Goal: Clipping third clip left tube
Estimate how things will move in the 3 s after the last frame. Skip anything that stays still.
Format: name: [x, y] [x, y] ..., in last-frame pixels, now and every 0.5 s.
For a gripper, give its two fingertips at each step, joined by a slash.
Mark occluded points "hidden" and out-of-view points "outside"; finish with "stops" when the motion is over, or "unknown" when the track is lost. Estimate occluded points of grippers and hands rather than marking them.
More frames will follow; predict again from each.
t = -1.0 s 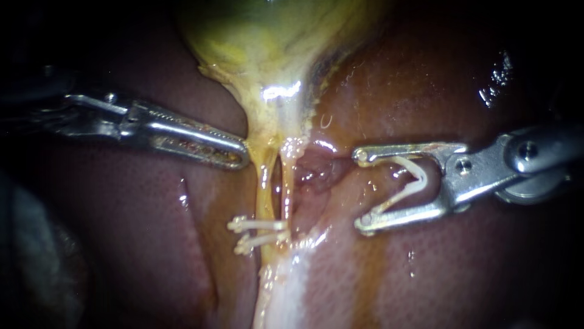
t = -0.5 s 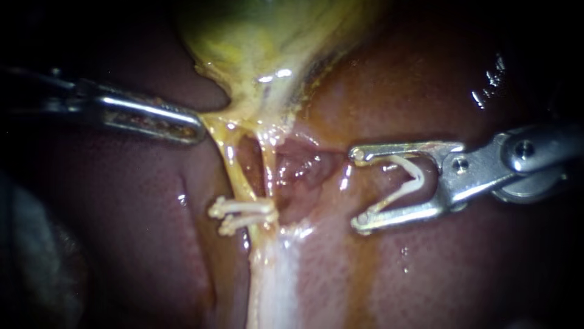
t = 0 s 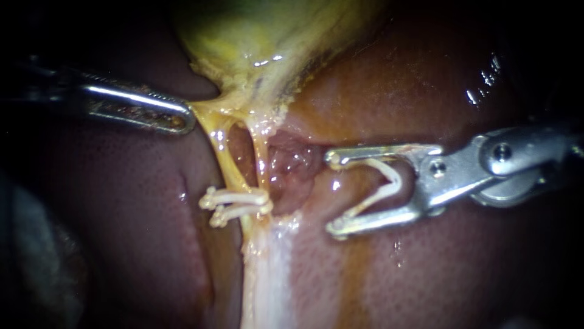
white open surgical clip: [369, 193] [293, 184] [271, 179] [250, 175] [234, 170] [224, 163] [217, 159]
right gripper: [327, 157]/[328, 230] [256, 154]/[251, 220] [236, 154]/[230, 211] [215, 155]/[208, 203] [199, 151]/[191, 194] [186, 143]/[177, 185] [178, 139]/[168, 179]

